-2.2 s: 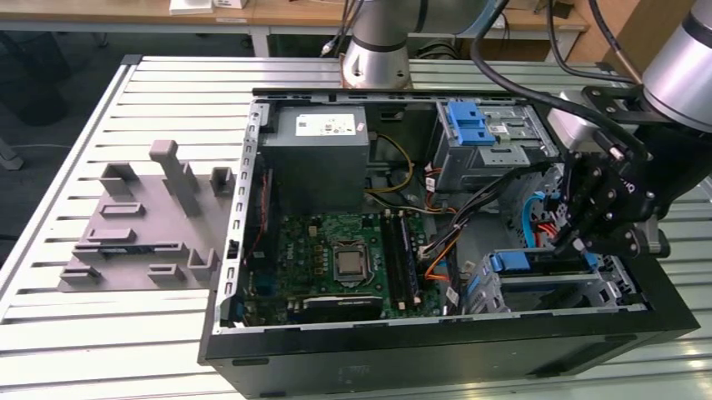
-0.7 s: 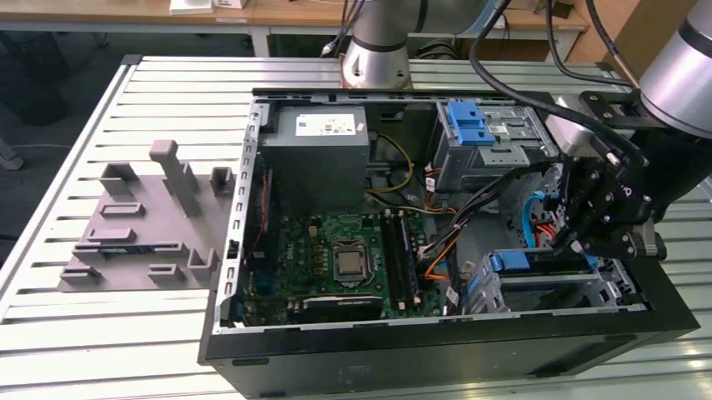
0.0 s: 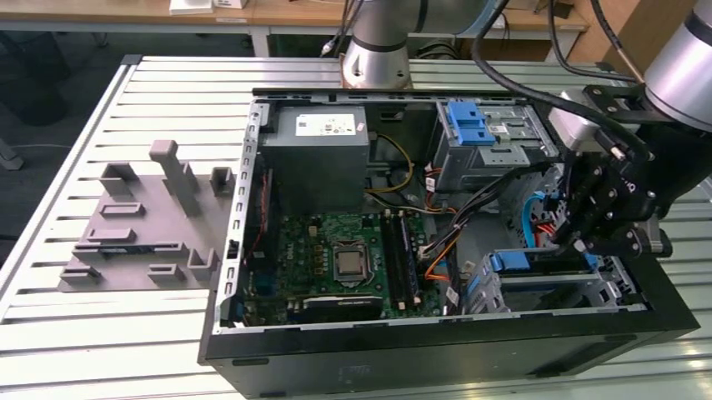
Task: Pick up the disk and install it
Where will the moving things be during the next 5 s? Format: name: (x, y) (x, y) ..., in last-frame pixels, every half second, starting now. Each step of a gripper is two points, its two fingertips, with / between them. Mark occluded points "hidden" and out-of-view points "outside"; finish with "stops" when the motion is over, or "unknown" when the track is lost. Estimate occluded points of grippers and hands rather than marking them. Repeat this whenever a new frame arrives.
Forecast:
black robot gripper: (558, 254)/(553, 243) (561, 249)/(556, 239) (561, 247)/(556, 239) (561, 247)/(556, 239) (558, 247)/(554, 239) (556, 247)/(552, 239) (554, 247)/(550, 239) (551, 244)/(546, 236) (547, 241)/(543, 233) (544, 238)/(540, 231) (544, 236)/(540, 229)

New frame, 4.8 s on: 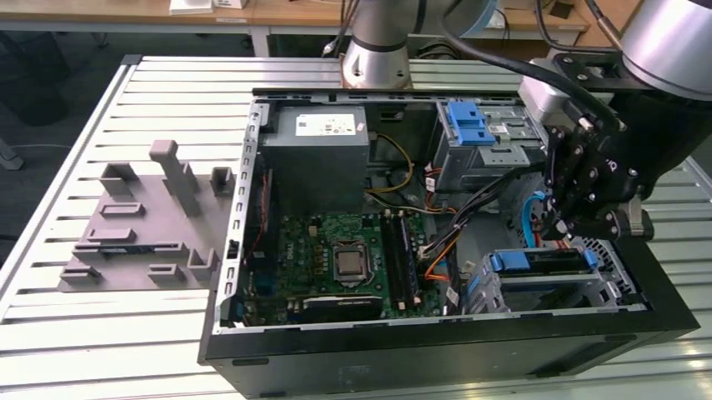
black robot gripper: (543, 238)/(540, 230) (544, 235)/(541, 227) (546, 230)/(543, 222) (548, 224)/(545, 217) (549, 220)/(545, 212) (549, 215)/(544, 207) (547, 210)/(543, 202) (547, 209)/(543, 201) stops

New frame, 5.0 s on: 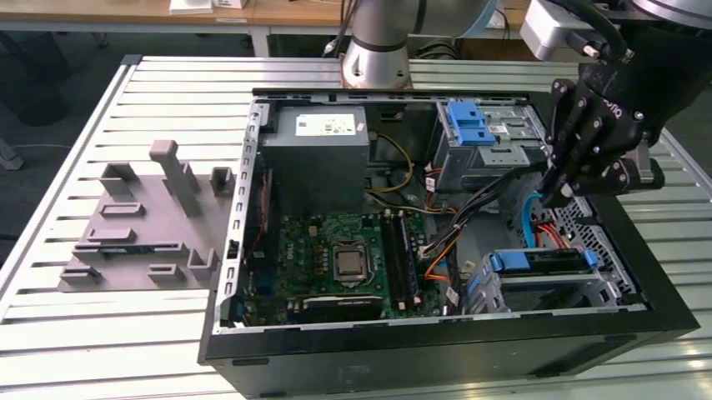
black robot gripper: (546, 203)/(542, 196) (544, 199)/(540, 191) (543, 196)/(538, 188) (541, 196)/(537, 188) (540, 200)/(536, 192) (539, 204)/(534, 196) (539, 212)/(534, 204) (539, 222)/(535, 214) (539, 231)/(535, 223) (540, 240)/(535, 232) (539, 244)/(534, 237)

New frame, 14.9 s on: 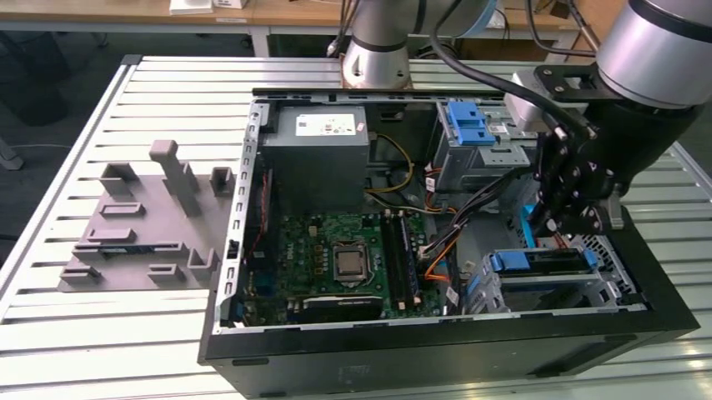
black robot gripper: (534, 234)/(531, 227) (533, 232)/(529, 225) (532, 231)/(528, 223) (532, 231)/(528, 223) (533, 233)/(530, 225) (535, 236)/(531, 228) (536, 240)/(533, 232) (537, 244)/(534, 236) (539, 247)/(535, 240) (540, 250)/(536, 243) (541, 253)/(537, 245)

